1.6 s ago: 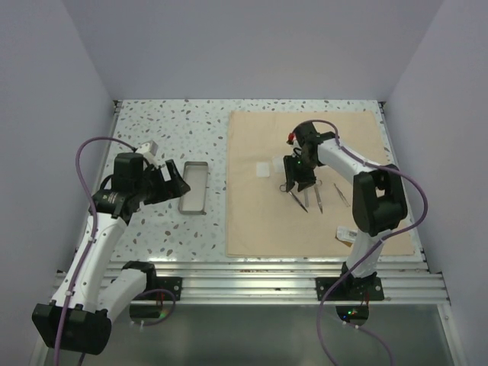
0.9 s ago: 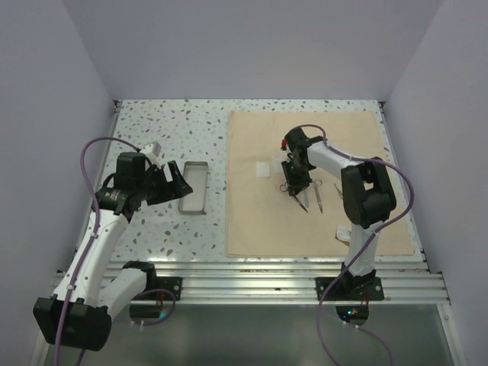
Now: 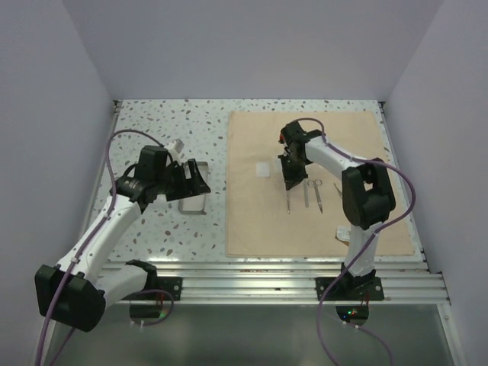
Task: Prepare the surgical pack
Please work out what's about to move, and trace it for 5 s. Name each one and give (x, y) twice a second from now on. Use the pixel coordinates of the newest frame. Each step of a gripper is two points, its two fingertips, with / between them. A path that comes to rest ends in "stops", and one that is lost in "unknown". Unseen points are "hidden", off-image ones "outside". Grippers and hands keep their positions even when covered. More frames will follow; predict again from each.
long ring-handled steel forceps: (287, 191) (283, 192) (284, 192) (282, 193) (281, 190) (277, 189) (274, 192) (278, 194) stops
robot's left gripper: (190, 194)/(209, 190) (202, 190)/(220, 186) (203, 190)/(220, 186) (211, 192)/(231, 189) (238, 192)/(252, 191) (254, 191)/(266, 191) (266, 193)/(278, 194) (263, 196)/(270, 197) (250, 184)/(257, 185) (247, 187)/(254, 188) (244, 191)/(252, 192)
robot's right gripper: (288, 189)/(288, 189) (283, 189)/(289, 189) (281, 193)/(287, 192) (283, 193)/(284, 193) (279, 189)/(279, 189) (277, 188)/(277, 188) (274, 190)/(274, 190) (279, 188)/(280, 188) (281, 179)/(285, 180) (283, 183)/(286, 184) (281, 184)/(285, 185)

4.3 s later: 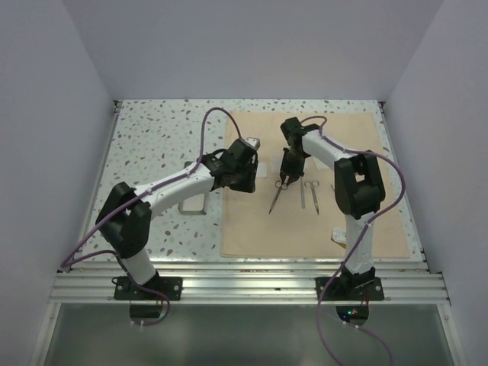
flat steel scalpel handle: (303, 194) (303, 194) (303, 194) (303, 194) (303, 194) (303, 194) (303, 194) (303, 194) (303, 194) (293, 184) (277, 178)
robot's left gripper: (247, 188)/(254, 189) (245, 190)/(252, 191) (244, 191)/(256, 193) (262, 193)/(271, 194) (264, 194)/(275, 195) (260, 194)/(272, 195) (253, 185)/(265, 186) (250, 188)/(262, 190) (250, 189)/(262, 190) (253, 188)/(267, 190) (264, 190)/(278, 190)
robot's right gripper: (283, 183)/(287, 184) (281, 184)/(285, 185) (285, 184)/(285, 184) (282, 178)/(282, 178) (277, 177)/(277, 177) (277, 176)/(278, 176) (298, 183)/(305, 184) (301, 191)/(308, 191) (303, 192)/(304, 192) (296, 181)/(297, 181) (275, 177)/(276, 177)

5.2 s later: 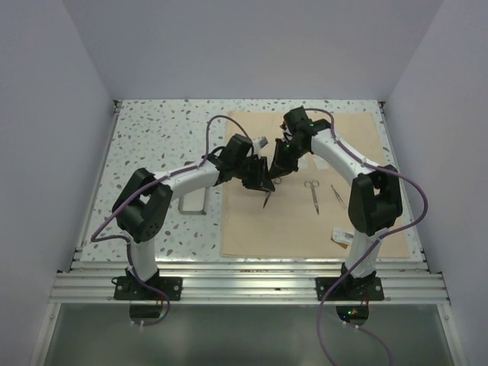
flat steel scalpel handle: (270, 178) (223, 167) (194, 186) (197, 192) stops
thin steel tweezers: (339, 196) (339, 196) (339, 196) (339, 196) (338, 196) (332, 191) (311, 179) (276, 177) (237, 178) (190, 186) (188, 194)
robot's left gripper: (270, 189)/(274, 189) (226, 175)/(226, 175) (196, 188)/(196, 188) (186, 191)/(198, 190) (193, 186)/(206, 186) (199, 184)/(210, 183) (237, 177)/(247, 176) (251, 178)/(261, 175) (254, 178)/(254, 178) (190, 183)/(190, 183) (184, 190)/(190, 190)
robot's right gripper: (270, 177)/(271, 177) (281, 167)/(290, 170) (301, 171)/(310, 173) (323, 178)/(334, 180) (333, 186)/(341, 186) (336, 190)/(336, 190) (291, 163)/(291, 163) (259, 163)/(259, 163) (253, 164)/(257, 166) (296, 174)/(305, 175) (289, 181)/(299, 183)

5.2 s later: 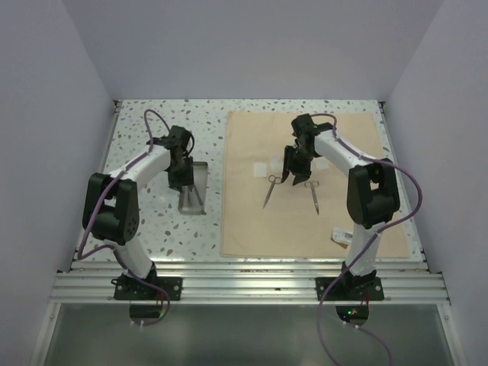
long ring-handled steel forceps: (271, 188) (271, 188) (271, 188) (272, 189) (269, 184) (257, 180) (243, 176) (192, 174) (191, 186) stops
robot's left gripper: (183, 191)/(191, 190) (184, 182)/(196, 180) (188, 188)/(199, 186) (193, 187)/(204, 184) (232, 186)/(242, 184) (250, 190)/(258, 187) (255, 191)/(255, 191) (193, 183)/(193, 183) (186, 193)/(192, 193) (186, 189)/(197, 187) (190, 182)/(200, 180)
robot's right gripper: (282, 182)/(292, 184) (270, 186)/(277, 188) (267, 190)/(274, 191) (272, 191)/(274, 191) (267, 185)/(269, 186) (259, 181)/(260, 182) (257, 177)/(261, 179) (296, 182)/(308, 184) (308, 192)/(320, 192) (311, 202)/(320, 203) (315, 203)/(317, 204)

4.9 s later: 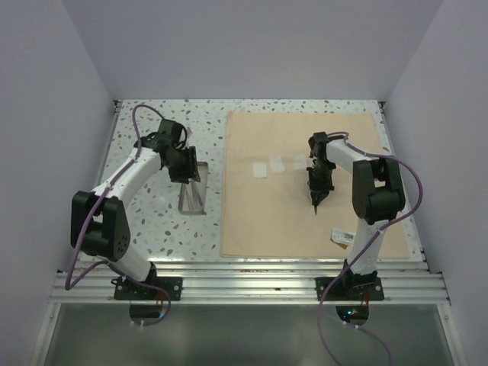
steel surgical scissors: (314, 194) (305, 183) (284, 177) (259, 174) (238, 169) (198, 176) (191, 188) stops
robot's left gripper: (189, 182)/(200, 180) (199, 180)/(210, 177) (242, 188)/(252, 185) (245, 189)/(251, 187) (238, 186)/(238, 186) (196, 189)/(196, 189) (188, 196)/(196, 195) (190, 184)/(202, 181) (195, 188)/(206, 184) stops
robot's right gripper: (315, 204)/(316, 204) (308, 194)/(310, 194) (260, 184)/(262, 185) (244, 183)/(246, 185) (243, 175)/(251, 179) (274, 175)/(282, 178) (265, 176)/(272, 179) (263, 176)/(269, 180) (262, 175)/(267, 178) (262, 173)/(262, 173) (267, 162)/(267, 162)

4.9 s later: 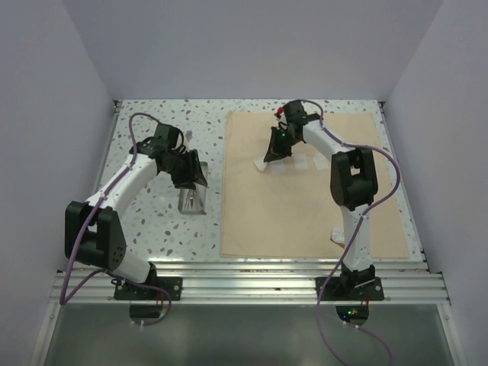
white gauze square: (261, 163) (268, 164) (272, 164) (273, 163) (273, 162) (274, 163) (275, 164) stops
robot's right gripper: (266, 161)/(266, 161) (278, 164)/(278, 164) (279, 167)/(279, 167) (274, 155)/(274, 155) (275, 155)/(275, 155) (279, 164)/(279, 164) (281, 166)/(281, 166) (282, 169)/(282, 169) (281, 160)/(288, 162) (279, 160)/(285, 162) (278, 163)/(285, 165)

